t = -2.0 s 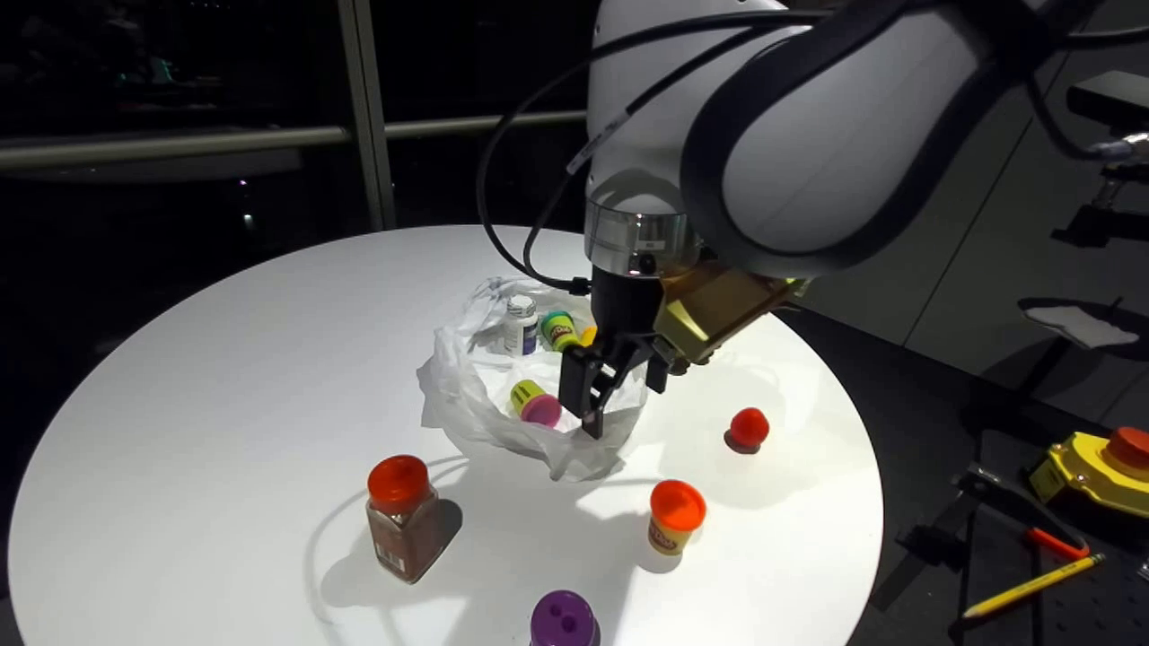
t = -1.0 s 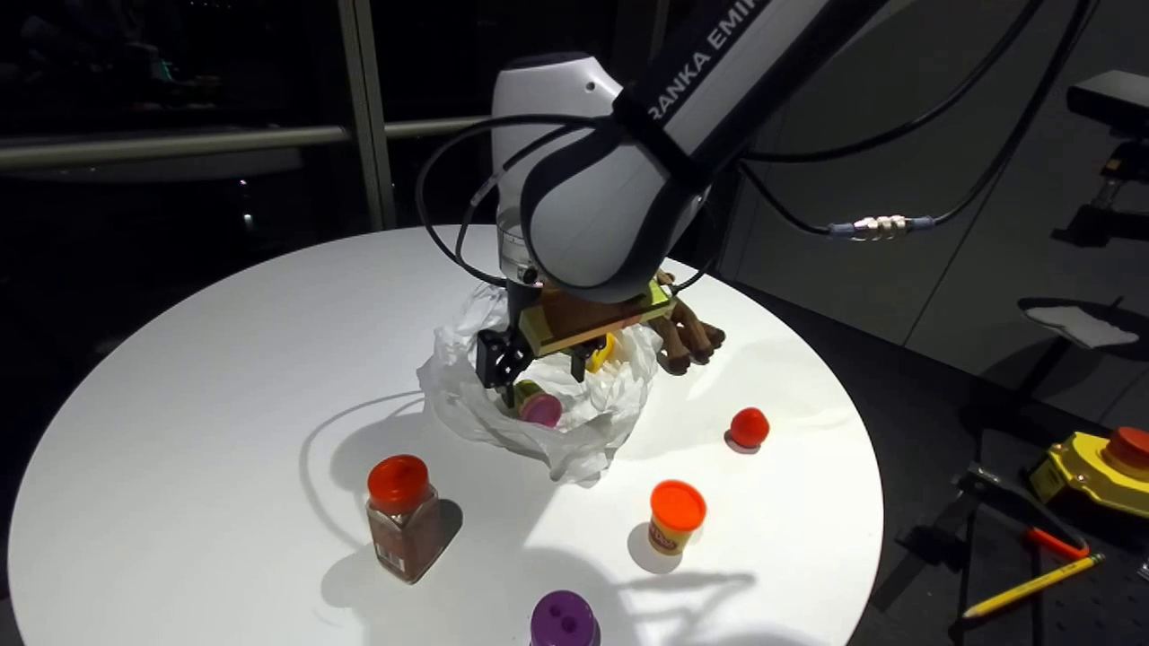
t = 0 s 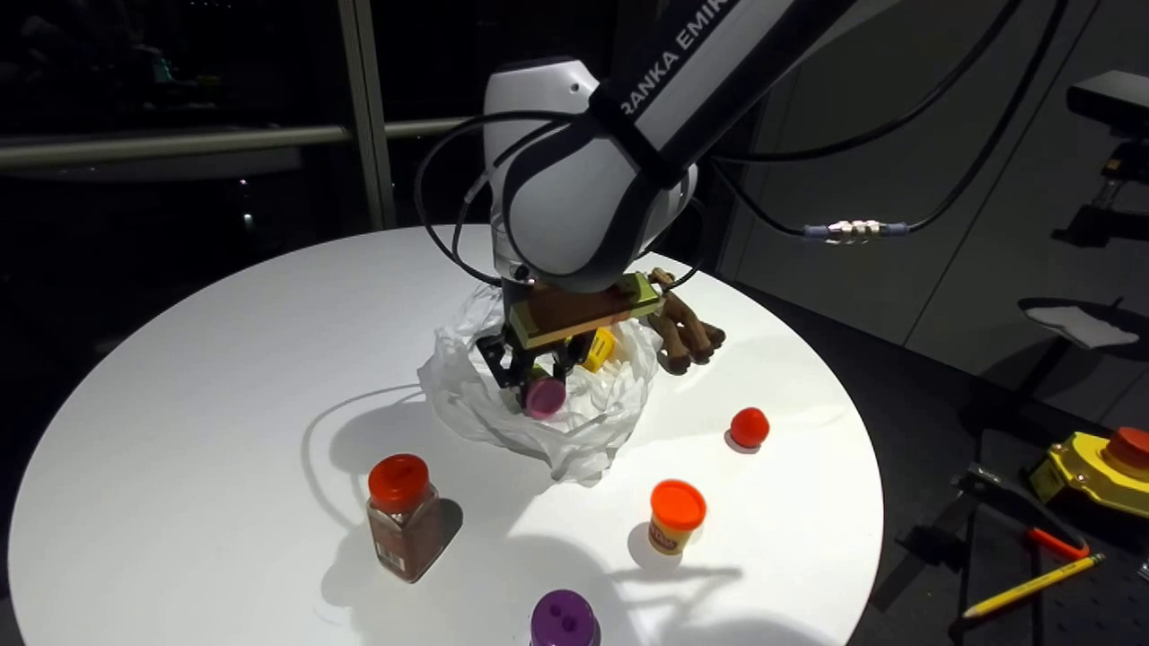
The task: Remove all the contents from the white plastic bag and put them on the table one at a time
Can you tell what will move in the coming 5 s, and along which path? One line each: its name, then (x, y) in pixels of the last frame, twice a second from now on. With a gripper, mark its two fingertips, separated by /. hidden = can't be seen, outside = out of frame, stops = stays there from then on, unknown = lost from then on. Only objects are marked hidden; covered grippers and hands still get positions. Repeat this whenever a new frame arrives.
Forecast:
yellow tub with pink lid: (540, 393) (599, 348) (704, 375) (718, 452) (716, 472) stops
gripper: (557, 394)/(525, 406) (607, 339)/(575, 349) (714, 375)/(684, 392) (731, 459)/(706, 484) (723, 416)/(678, 451) (680, 338)/(611, 353) (628, 381)/(554, 378) (618, 380)/(554, 367) (626, 356)/(567, 340) (621, 361)/(568, 346) (613, 362)/(586, 355)

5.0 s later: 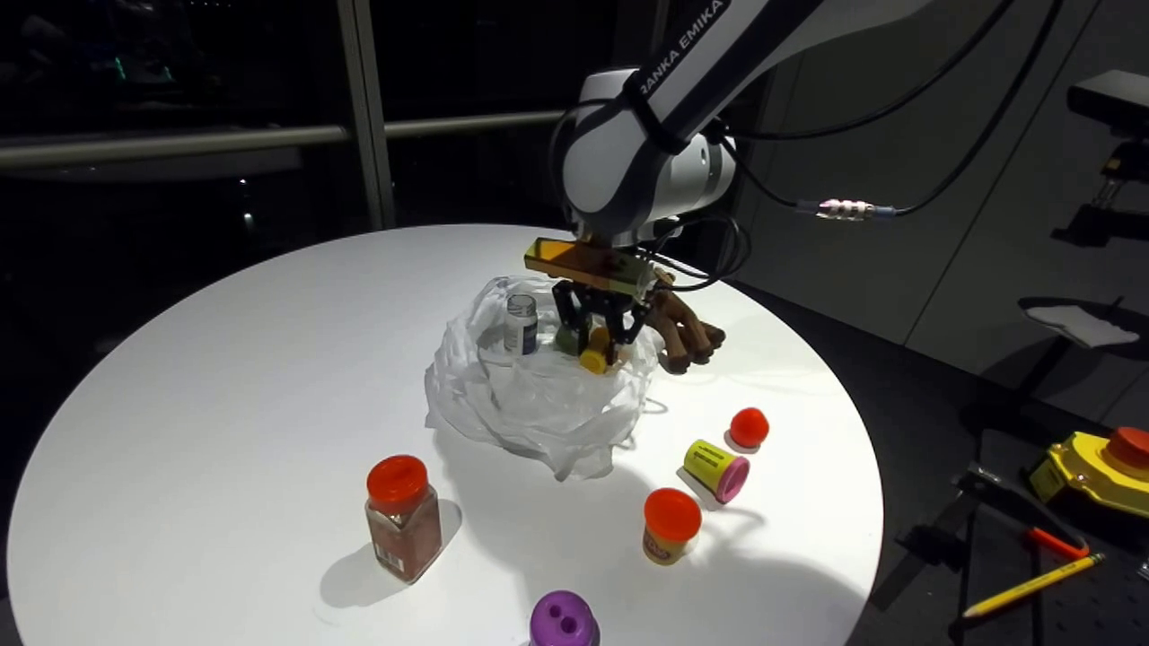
plain yellow tub: (598, 350) (597, 350) (583, 327) (660, 338) (729, 365) (757, 390) (745, 387) (738, 384) stops
red toy strawberry: (749, 427) (749, 427) (749, 427) (749, 427) (766, 432) (833, 441) (890, 443) hidden hidden hidden hidden
gripper: (613, 362)/(586, 355) (615, 372)/(583, 363) (599, 348)/(572, 340) (664, 333)/(632, 334) (749, 378)/(717, 388) (787, 408)/(759, 421) (769, 385)/(722, 399) (725, 344)/(660, 354) (674, 308)/(604, 307) (641, 333)/(576, 323) (589, 358)/(529, 338)

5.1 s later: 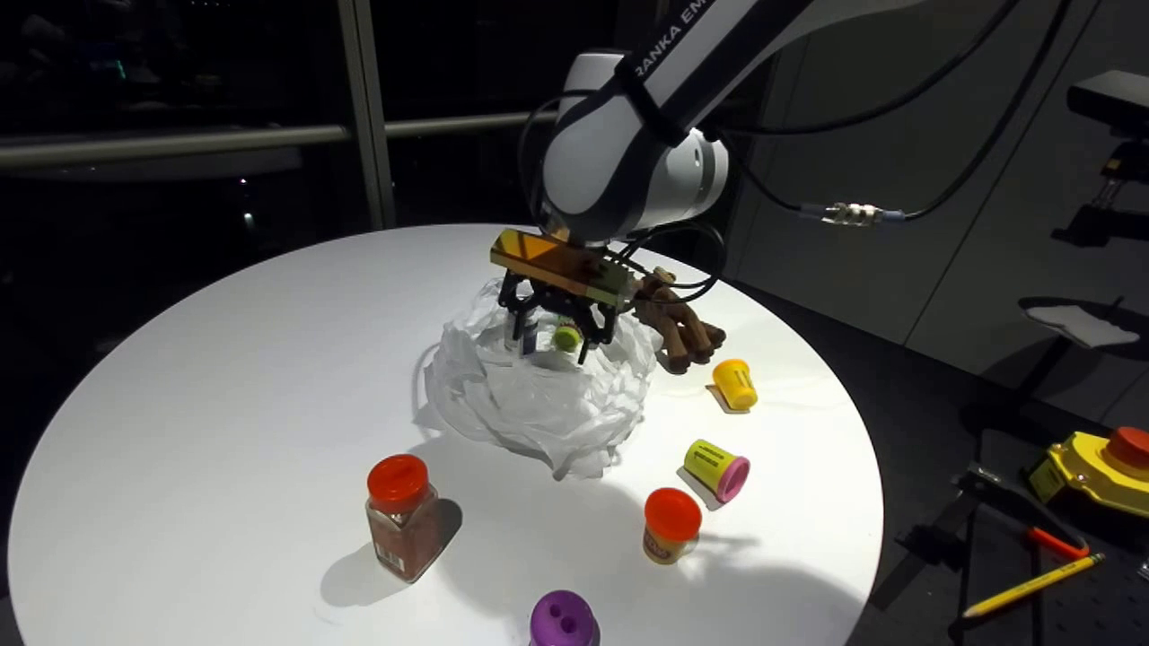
gripper: (581, 361)/(521, 340) (559, 364)/(501, 341) (542, 337)/(483, 314) (545, 321)/(486, 301) (555, 317)/(504, 301) (552, 312)/(520, 301) (549, 300)/(546, 299) (565, 297)/(534, 291) (557, 302)/(497, 294) (558, 313)/(502, 308) (542, 312)/(513, 310)

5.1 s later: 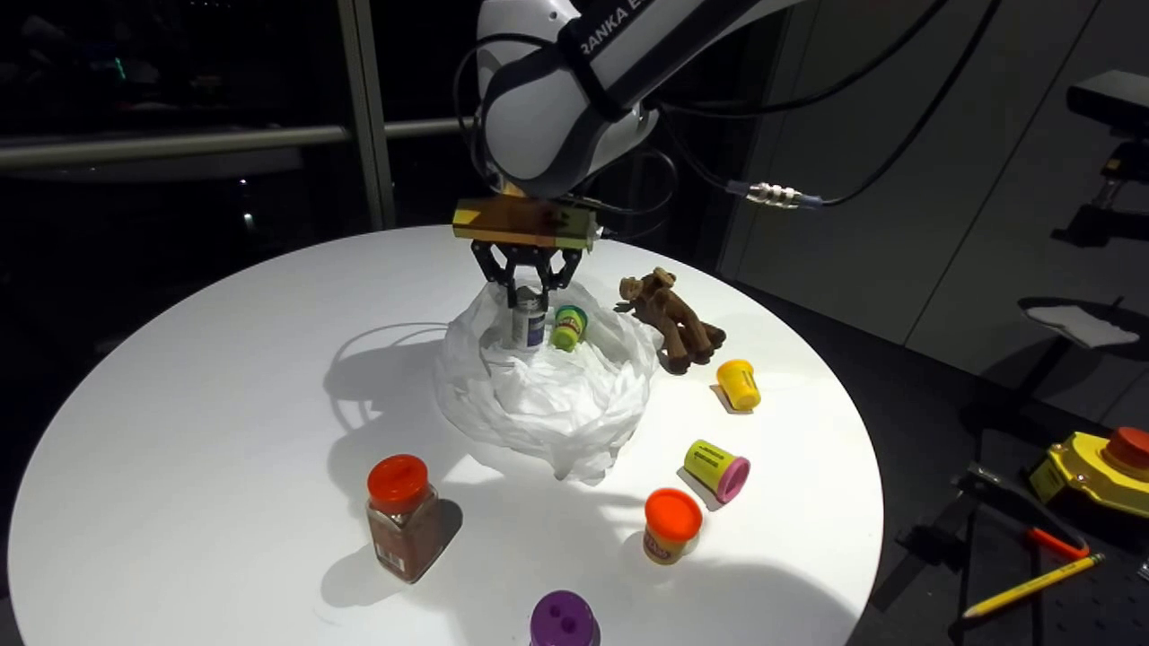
white pill bottle: (528, 318) (593, 293) (681, 327) (761, 382) (762, 410) (750, 424) stops
gripper: (545, 307)/(516, 304) (602, 270)/(570, 270) (702, 298)/(666, 303) (789, 367)/(753, 373) (781, 407)/(748, 414) (780, 391)/(722, 408) (717, 337)/(645, 346) (639, 348)/(569, 347) (594, 356)/(531, 349) (593, 332)/(536, 323) (583, 341)/(552, 338)

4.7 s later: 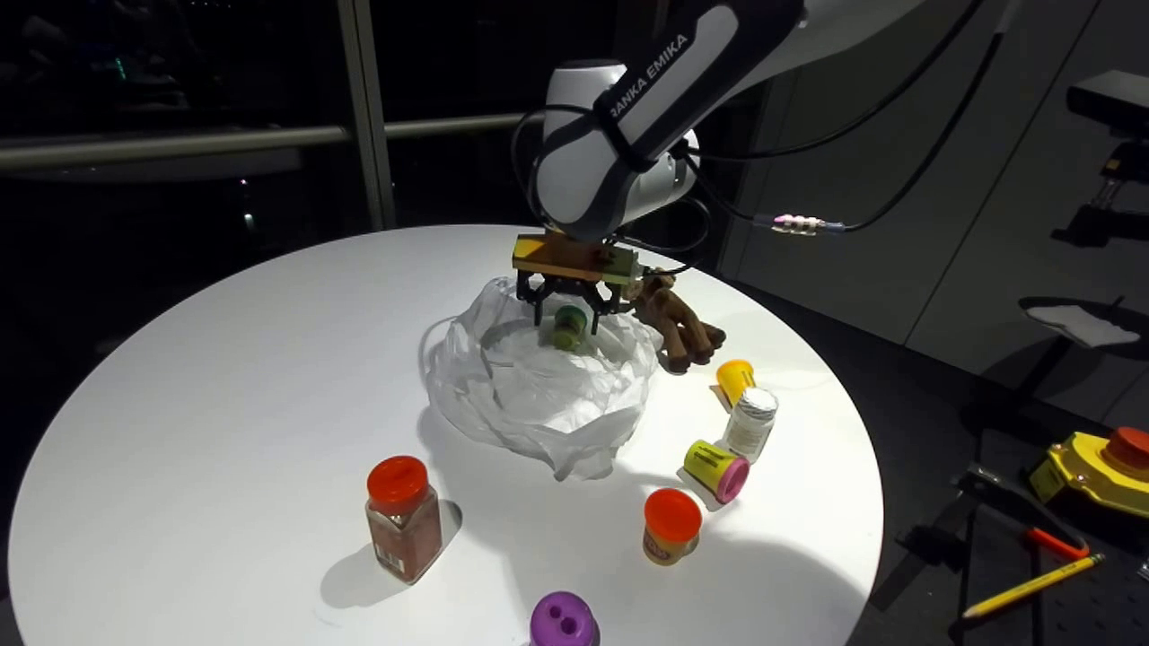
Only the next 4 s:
plain yellow tub: (738, 384) (738, 384) (738, 384) (738, 384) (738, 384) (738, 384) (738, 384) (726, 379) (710, 372)
green tub with teal lid: (569, 327) (565, 325) (577, 297) (643, 320) (757, 341) (813, 351) (797, 370) (770, 367) (743, 356)
gripper: (594, 330)/(541, 323) (578, 340)/(553, 337) (586, 307)/(559, 306) (648, 331)/(617, 336) (778, 358)/(744, 365) (835, 359)/(801, 365) (810, 388)/(779, 393) (785, 375)/(756, 378) (761, 359)/(723, 360)

